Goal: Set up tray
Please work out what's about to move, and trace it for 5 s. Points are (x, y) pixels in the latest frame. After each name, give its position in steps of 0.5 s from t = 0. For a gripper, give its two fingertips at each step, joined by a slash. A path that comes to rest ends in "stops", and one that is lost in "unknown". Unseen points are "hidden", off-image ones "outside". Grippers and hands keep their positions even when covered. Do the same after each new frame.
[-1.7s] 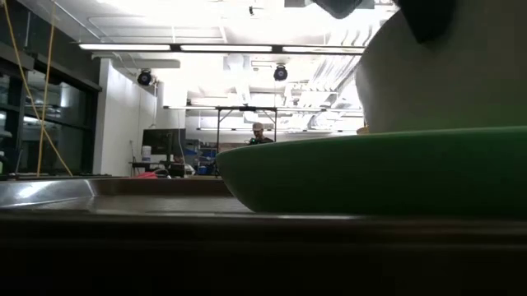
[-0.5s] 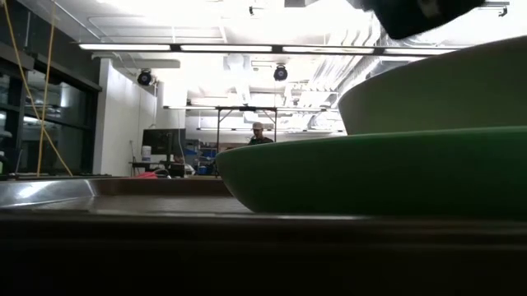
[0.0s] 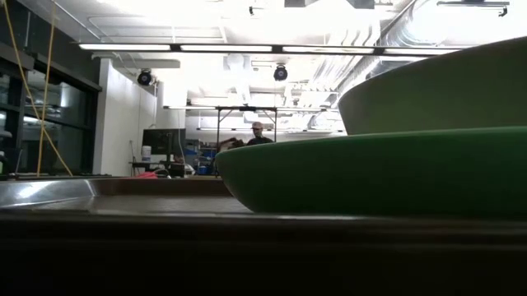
robot's left gripper: outside outside outside (106, 43)/(108, 42) (99, 109)/(103, 108) (108, 143)/(112, 142) (102, 153)/(106, 152) (104, 164)/(122, 161) (94, 173)/(118, 173) (98, 187)/(123, 185) (102, 188)/(126, 185)
robot's right gripper: outside outside outside (449, 2)/(449, 2) outside outside outside outside stops

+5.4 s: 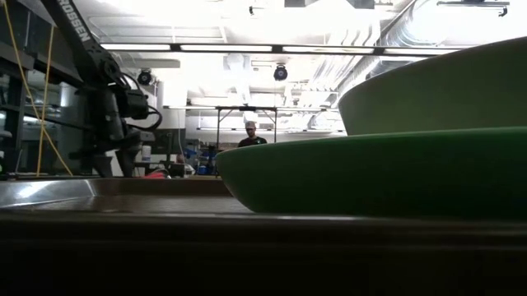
red cloth napkin: (153, 177) (155, 176) (155, 175) (154, 167) (150, 146) (147, 126) (141, 95) (131, 55) (124, 36) (120, 25) (154, 31)
robot's left gripper: (113, 188)/(131, 183) (118, 187)/(127, 185) (118, 191)/(118, 191) (121, 183)/(121, 183) (138, 154)/(138, 154) (149, 96)/(149, 96) (138, 48)/(138, 47) (118, 10)/(118, 10) outside outside outside

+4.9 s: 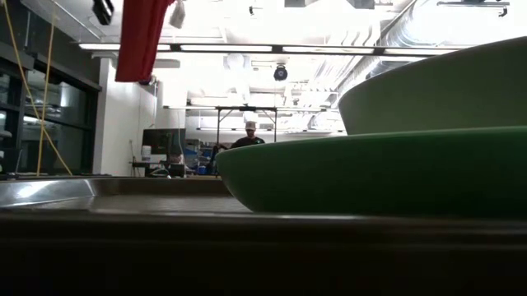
red cloth napkin: (143, 26) (198, 49) (216, 59) (204, 72) (196, 92) (161, 62) (150, 61) (142, 59) (128, 62) (138, 103) (143, 134)
robot's left gripper: outside (193, 10)/(193, 10) (210, 4)/(210, 4) (201, 15)/(201, 15) (189, 17)/(190, 16) outside outside outside outside outside (177, 30)/(178, 29)

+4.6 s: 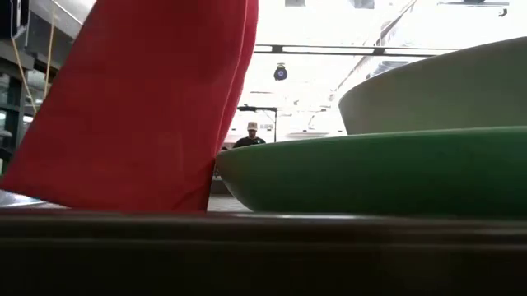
red cloth napkin: (140, 111) (143, 140) (146, 169) (143, 187) (131, 191) (123, 192) (119, 189) (108, 189) (111, 189) (115, 191) (115, 191)
robot's left gripper: outside (182, 52)/(182, 52) (168, 138)/(168, 138) (126, 170)/(126, 170) (132, 173)/(132, 173) (128, 178)/(128, 178) (115, 169)/(115, 169) (111, 168)/(111, 168) (111, 167)/(114, 168) (102, 166)/(110, 170) (108, 155)/(116, 159)

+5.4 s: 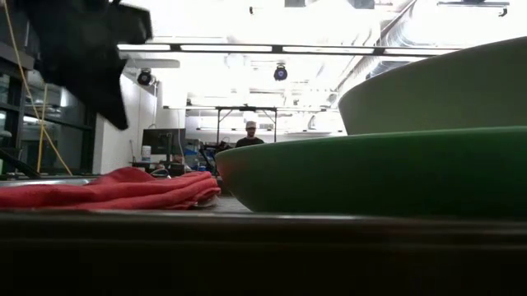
robot's left gripper: (128, 124)/(129, 124) (142, 113)/(142, 113) (128, 148)/(128, 147) (140, 158)/(140, 158) (153, 177)/(154, 177) (147, 183)/(148, 182) (148, 199)/(149, 199) (143, 197)/(144, 197) (158, 183)/(163, 183) (205, 114)/(214, 112) (190, 45)/(196, 43)
robot's right gripper: outside outside outside outside outside outside outside outside outside outside (456, 17)/(456, 17)

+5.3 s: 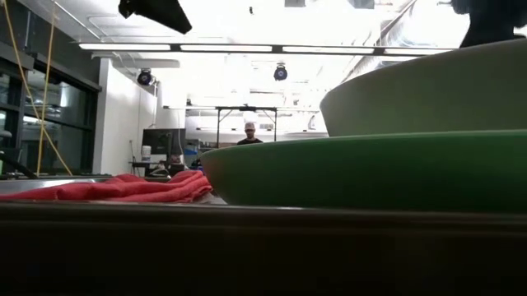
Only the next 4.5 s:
robot's left gripper: (185, 33)/(188, 30) outside outside outside stops
robot's right gripper: (450, 66)/(450, 66) (446, 103)/(446, 103) (458, 123)/(463, 125) (466, 123)/(489, 128) (483, 183)/(511, 190) (499, 200)/outside (490, 208)/(511, 215) (474, 209)/(495, 216) (483, 213)/(497, 217) (486, 218)/(493, 219)

